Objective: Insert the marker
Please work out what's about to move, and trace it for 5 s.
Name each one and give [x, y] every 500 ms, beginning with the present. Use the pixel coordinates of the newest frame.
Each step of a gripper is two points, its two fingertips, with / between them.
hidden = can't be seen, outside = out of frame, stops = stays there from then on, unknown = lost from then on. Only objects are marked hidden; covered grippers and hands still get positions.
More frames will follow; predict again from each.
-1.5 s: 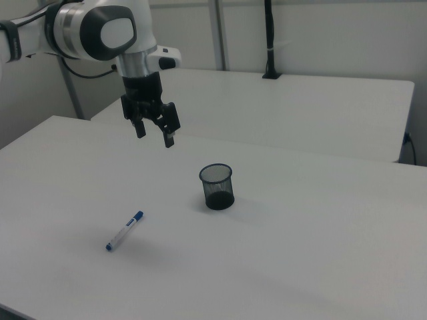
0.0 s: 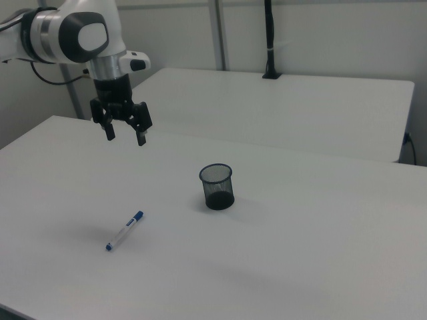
blue and white marker: [125, 231] [125, 231] [125, 231] [125, 231] [125, 231] [124, 231] [123, 229] [116, 211] [109, 192] [107, 173] [118, 152]
gripper: [142, 144]/[114, 139] [131, 159]/[102, 155] [132, 189]/[105, 185] [138, 209]/[113, 205] [148, 221]/[126, 217] [146, 220]/[131, 217] [140, 215]/[135, 214] [140, 215]/[135, 214] [137, 196]/[133, 196] [121, 159]/[116, 158] [129, 138]/[124, 137]

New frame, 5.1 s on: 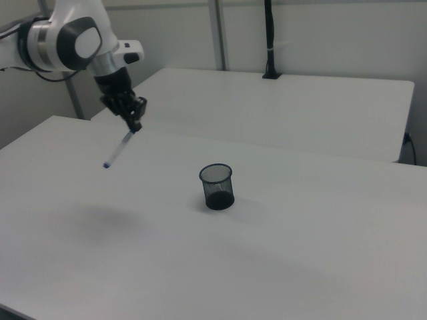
blue and white marker: [121, 146] [169, 138] [209, 131] [217, 128] [222, 131] [220, 142] [218, 153] [221, 160] [221, 167] [219, 174] [217, 182]
gripper: [141, 128]/[136, 127] [190, 118]/[186, 117] [227, 107]/[223, 106] [236, 96]/[232, 95] [228, 114]/[224, 113] [224, 131]/[219, 130] [227, 133]/[223, 132] [232, 136]/[228, 134] [233, 145]/[229, 144] [233, 156]/[226, 154] [236, 152]/[217, 145]

